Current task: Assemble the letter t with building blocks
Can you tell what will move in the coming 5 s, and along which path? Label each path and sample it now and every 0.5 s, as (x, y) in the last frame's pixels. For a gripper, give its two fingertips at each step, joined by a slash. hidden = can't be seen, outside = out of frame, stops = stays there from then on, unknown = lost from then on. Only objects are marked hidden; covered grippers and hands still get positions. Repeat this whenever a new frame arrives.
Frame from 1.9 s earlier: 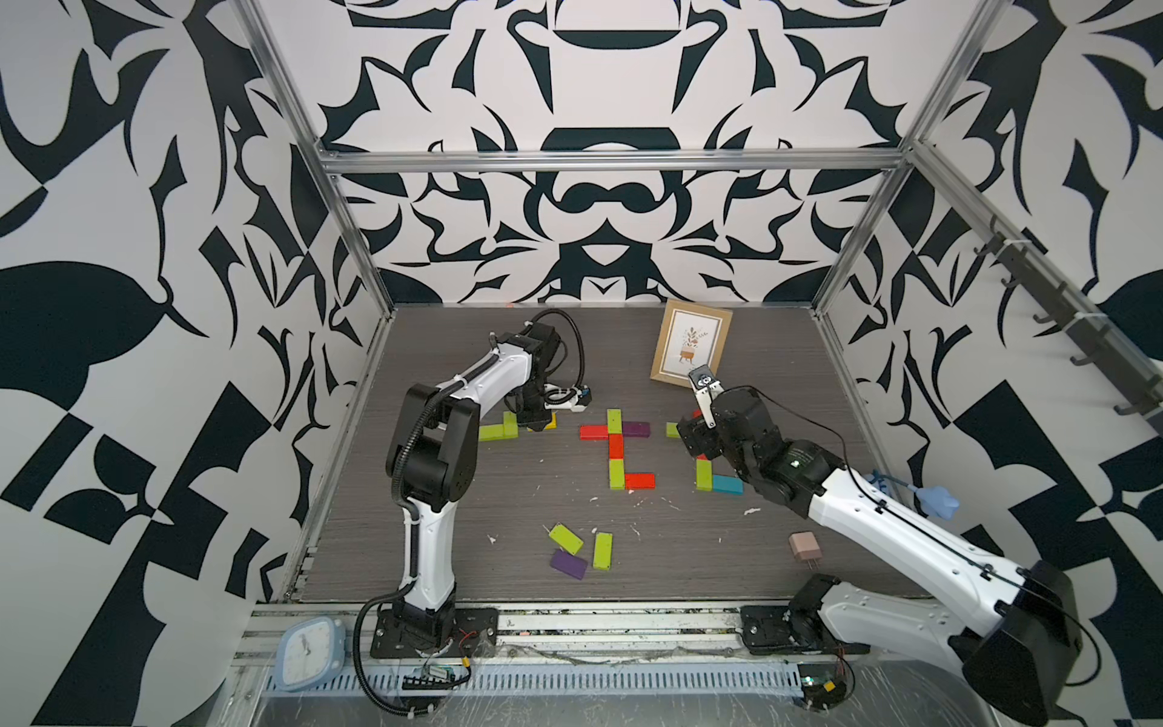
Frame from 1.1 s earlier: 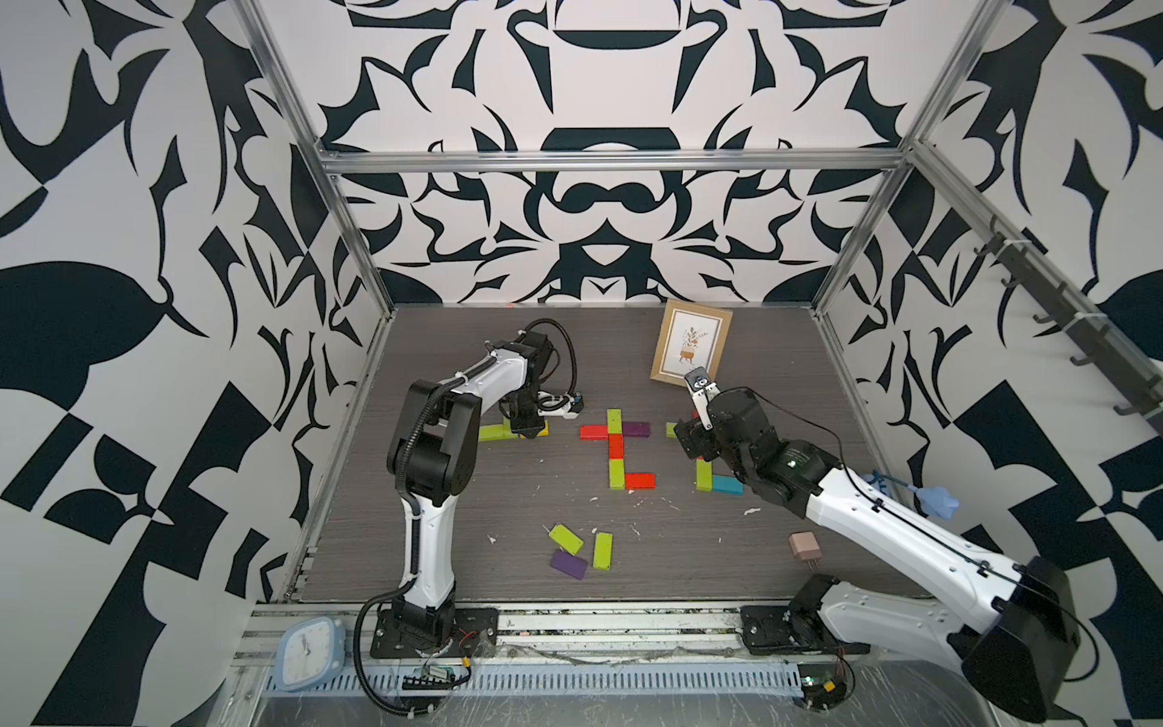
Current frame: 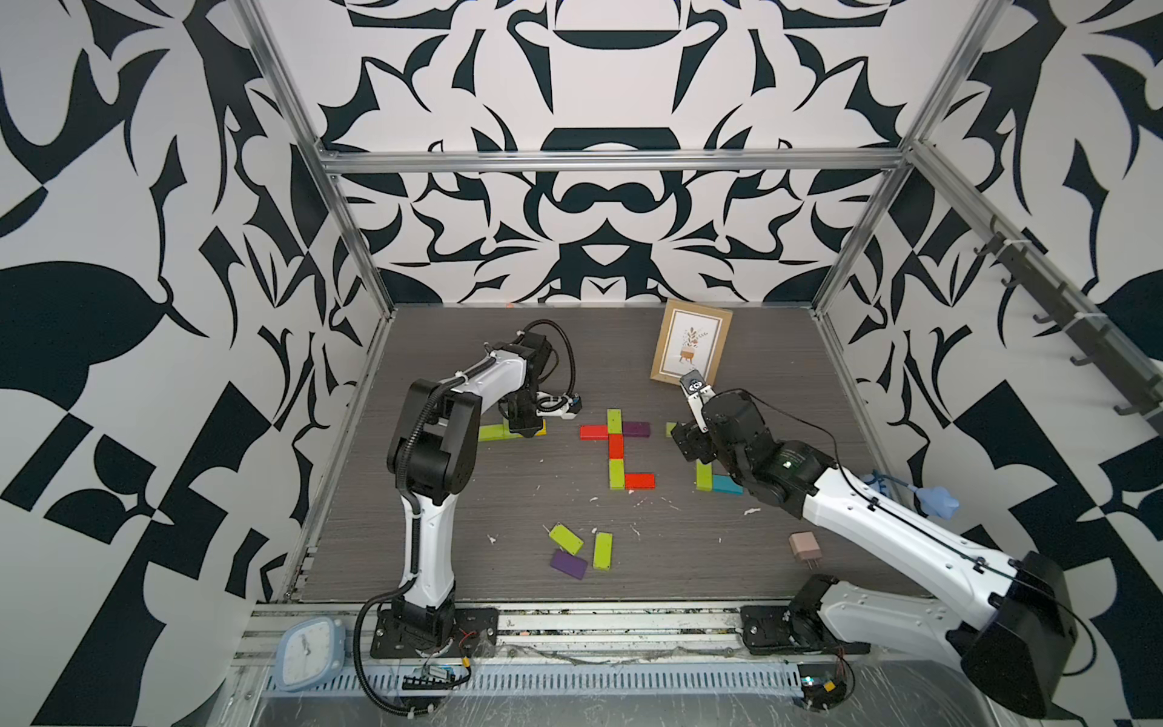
robot's left gripper: (528, 422)/(528, 434) (527, 418)/(528, 436) (529, 414)/(531, 439) (533, 400)/(540, 429) (538, 371)/(548, 402) (554, 410)/(554, 445) (562, 482)/(551, 514) (553, 511)/(541, 538) (558, 518)/(545, 544) (561, 519)/(549, 545) (572, 521)/(559, 546)

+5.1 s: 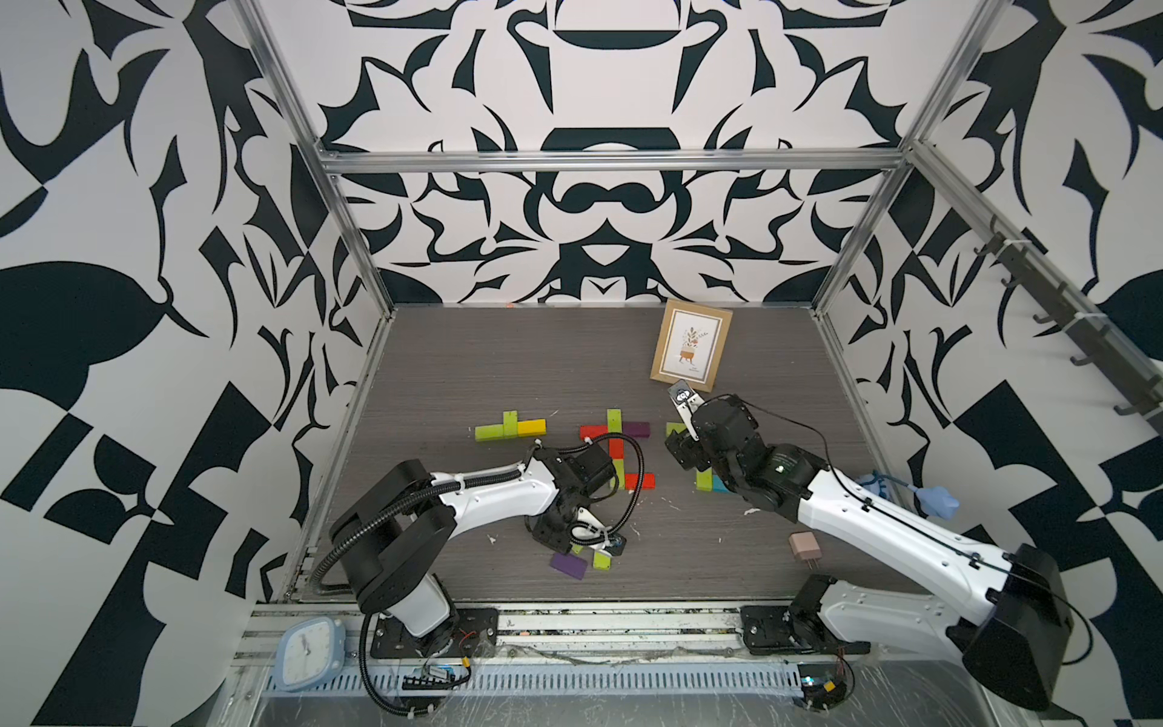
lime green block: (567, 538) (571, 540) hidden hidden hidden hidden hidden (500, 469) (503, 473) (510, 473) (511, 466)
robot's left gripper: (573, 523)/(560, 548) (576, 528)/(568, 545) (577, 526)/(570, 540) (583, 505)/(580, 521) (575, 463)/(578, 479) (563, 446)/(573, 459) (525, 439)/(541, 442) (490, 465)/(506, 463) (496, 477)/(512, 475) (505, 476)/(519, 474) (505, 464)/(520, 464)

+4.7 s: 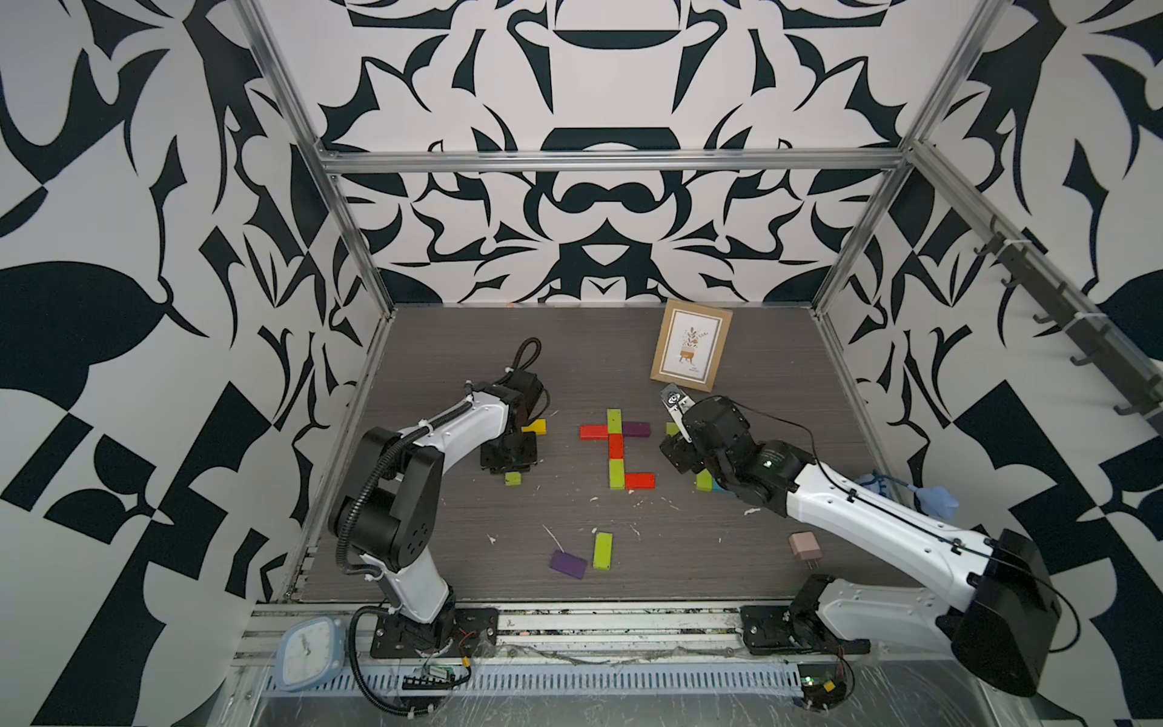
robot's left gripper: (506, 471)/(521, 470) (505, 462)/(519, 461) (501, 456)/(515, 456) (503, 456)/(517, 455) (504, 453)/(518, 452) (505, 451)/(518, 450) (505, 451)/(518, 450) (503, 452)/(520, 450) (496, 452)/(524, 448) (495, 437)/(530, 433) (493, 435)/(526, 430)

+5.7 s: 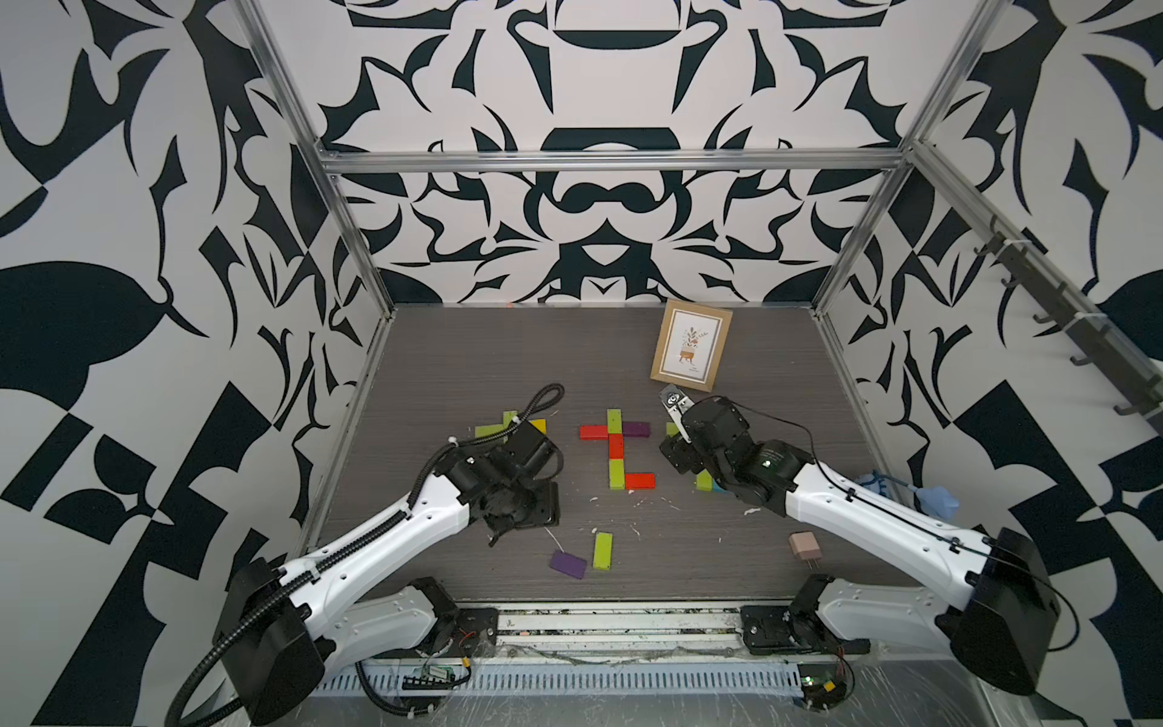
robot's left gripper: (524, 517)/(557, 513) (538, 558)/(571, 547) (546, 578)/(577, 563) (556, 574)/(586, 558) (557, 566)/(586, 550) (562, 566)/(591, 549) (563, 568)/(586, 557) (565, 573)/(585, 567) (550, 568)/(567, 565) (540, 529)/(558, 529) (498, 489)/(515, 486)

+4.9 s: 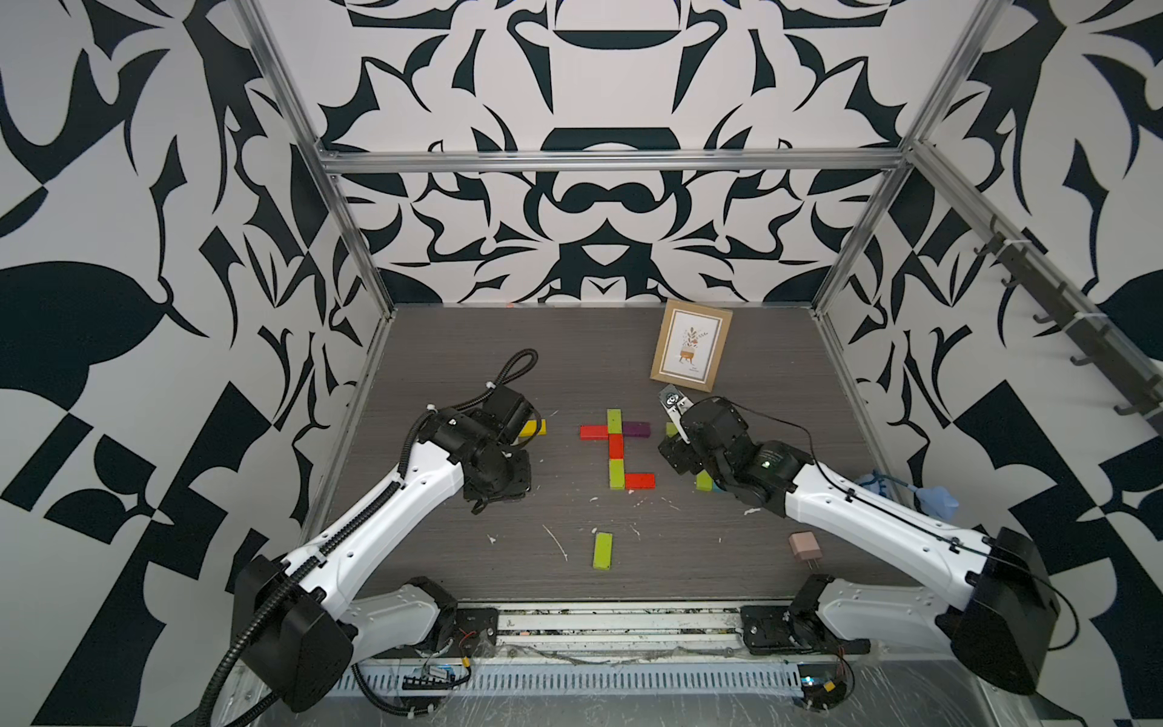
robot's left gripper: (504, 492)/(521, 490) (493, 484)/(510, 482) (501, 482)/(516, 480) (504, 488)/(519, 486) (504, 491)/(520, 489) (505, 491)/(520, 488) (505, 486)/(521, 484) (505, 483)/(521, 480) (502, 482)/(526, 478) (494, 468)/(531, 463) (523, 477)/(561, 476)

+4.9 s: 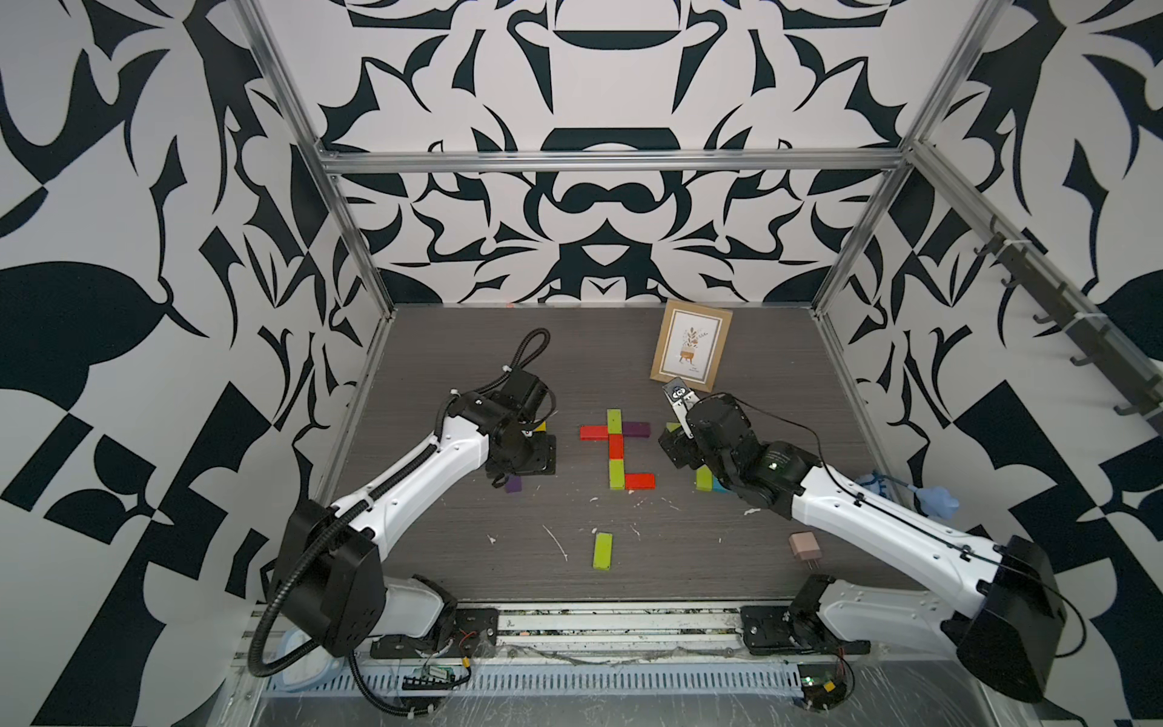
lime green block: (603, 551) (603, 551) hidden hidden hidden hidden hidden hidden (560, 474) (550, 483) (549, 482)
robot's left gripper: (514, 468)/(552, 466) (553, 516)/(591, 516) (582, 547)/(619, 550) (589, 554)/(616, 558) (593, 555)/(610, 558) (588, 541)/(603, 546) (570, 483)/(584, 493) (563, 464)/(571, 479) (555, 459)/(558, 475) (546, 469)/(547, 485) (542, 471)/(543, 486)
robot's right gripper: (668, 430)/(710, 402) (673, 426)/(716, 400) (683, 419)/(729, 395) stops

